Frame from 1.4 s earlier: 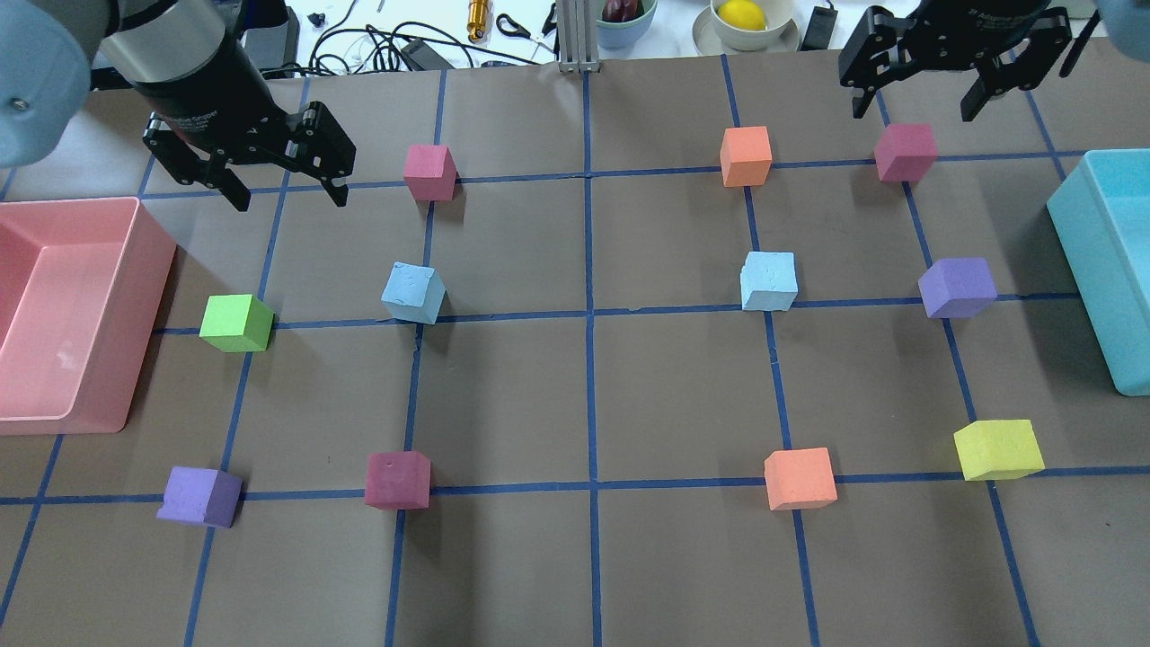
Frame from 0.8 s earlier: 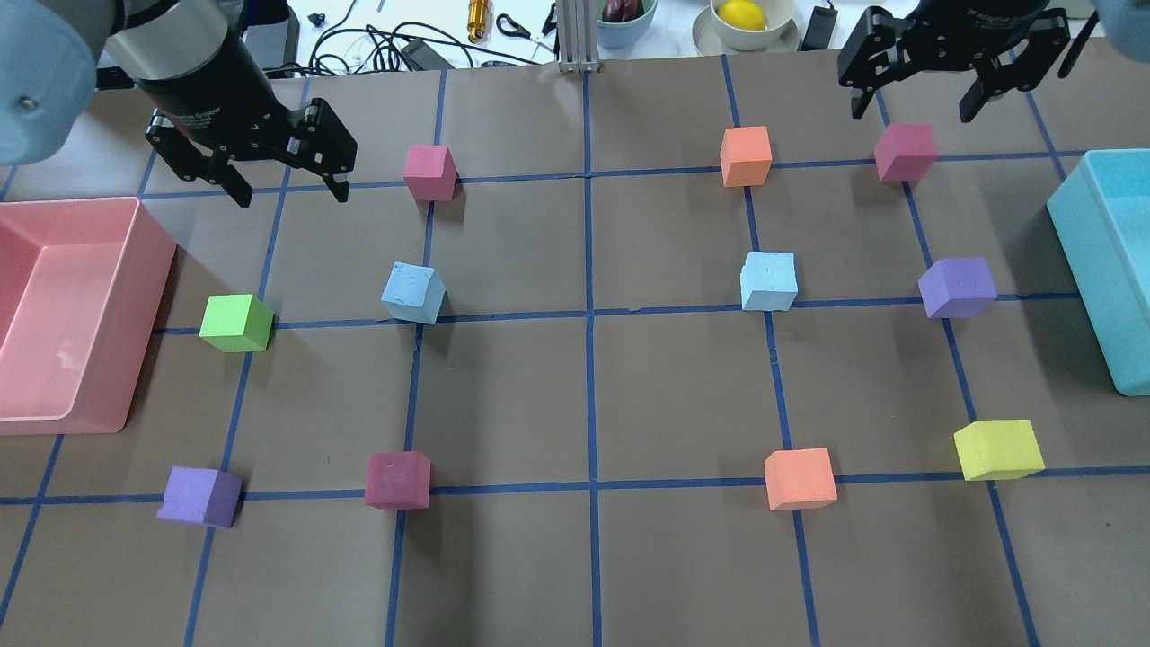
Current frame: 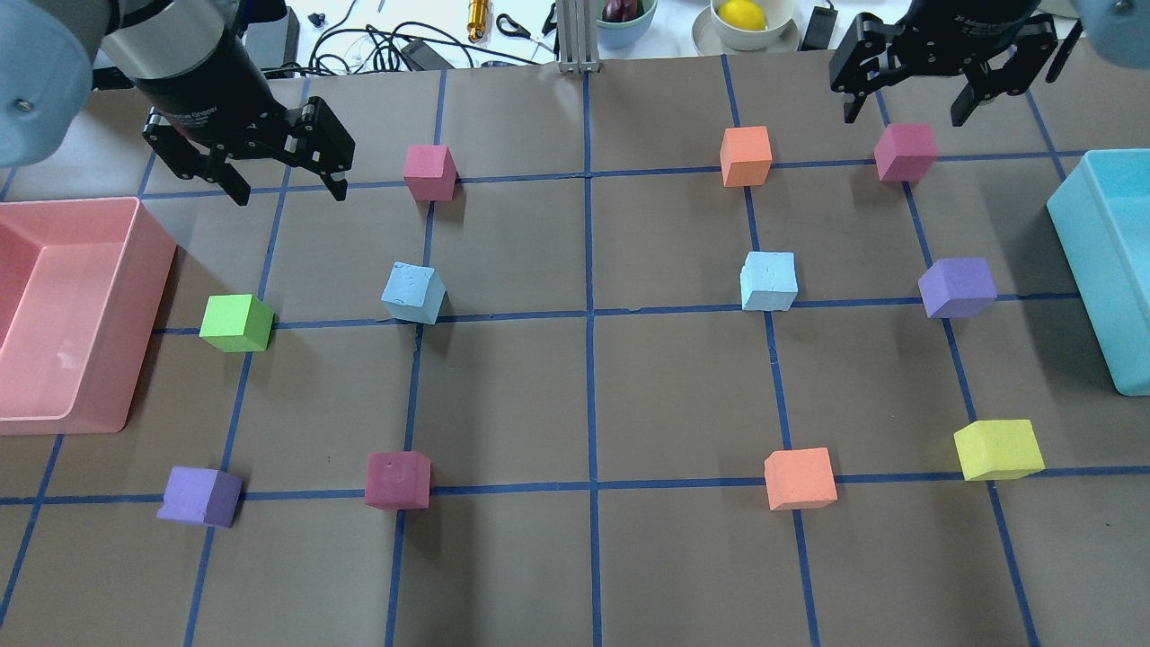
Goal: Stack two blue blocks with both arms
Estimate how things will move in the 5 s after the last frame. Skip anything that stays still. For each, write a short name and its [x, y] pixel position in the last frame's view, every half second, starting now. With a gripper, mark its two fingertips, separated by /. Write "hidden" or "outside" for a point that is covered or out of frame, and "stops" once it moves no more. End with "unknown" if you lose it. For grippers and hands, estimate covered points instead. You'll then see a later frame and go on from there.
light blue block: [769, 280] [769, 280] [769, 280] [769, 280] [769, 280] [769, 280] [764, 275] [759, 270] [666, 280] [592, 290] [589, 300]
robot's left gripper: [252, 199]/[341, 194] [256, 201]/[344, 196] [256, 202]/[344, 197] [257, 203]/[345, 198] [259, 203]/[347, 198] [306, 217]/[384, 213] [350, 243]/[418, 244] [368, 257]/[431, 260] [377, 274]/[437, 278] [381, 287]/[440, 291] [381, 286]/[440, 290]
robot's right gripper: [853, 114]/[951, 117] [855, 116]/[953, 118] [846, 119]/[944, 121] [833, 128]/[926, 130] [790, 230]/[866, 233] [745, 265]/[811, 269] [739, 279]/[799, 280] [744, 274]/[780, 274] [630, 259]/[665, 259] [578, 292]/[612, 294] [573, 304]/[614, 305]

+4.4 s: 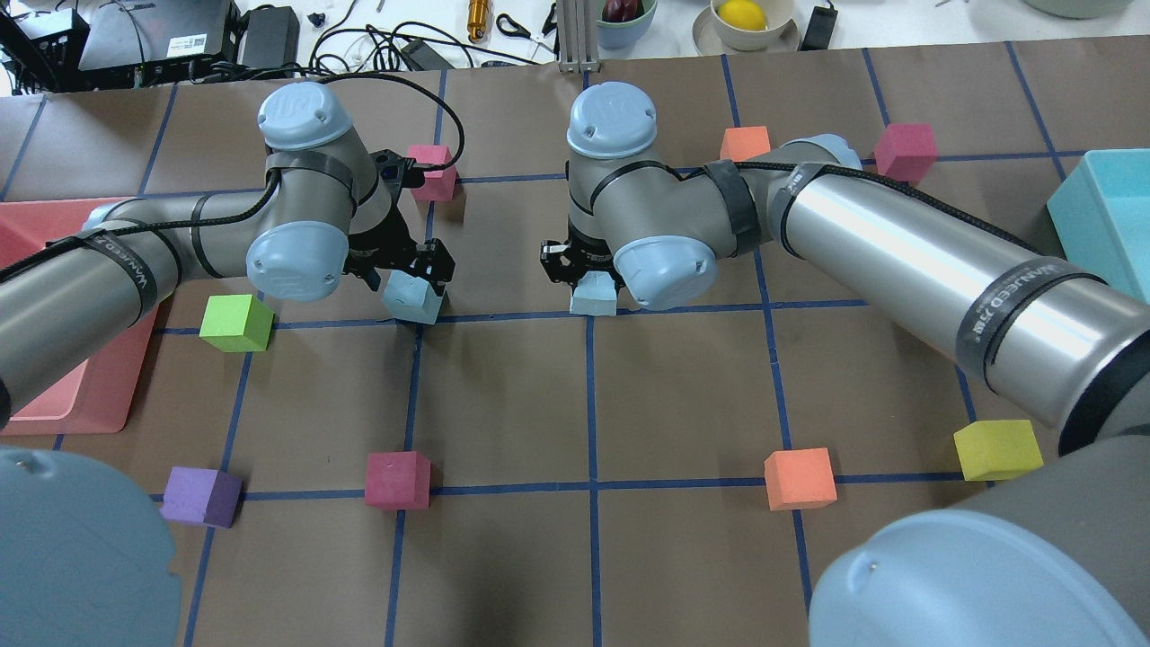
light blue block: [413, 293] [413, 293] [415, 285] [428, 270] [492, 245] [558, 253] [595, 277] stops
robot's left gripper: [380, 285]/[439, 289] [381, 289]/[440, 292] [389, 282]/[435, 285] [403, 262]/[438, 263] [488, 230]/[522, 231] [553, 252]/[587, 250] [577, 266]/[610, 264] [560, 268]/[625, 266] [507, 215]/[580, 213] [350, 164]/[432, 165] [270, 194]/[355, 197]
robot's right gripper: [581, 287]/[616, 289] [575, 302]/[612, 304] [563, 257]/[629, 260] [654, 164]/[738, 161] [776, 187]/[872, 174] stops

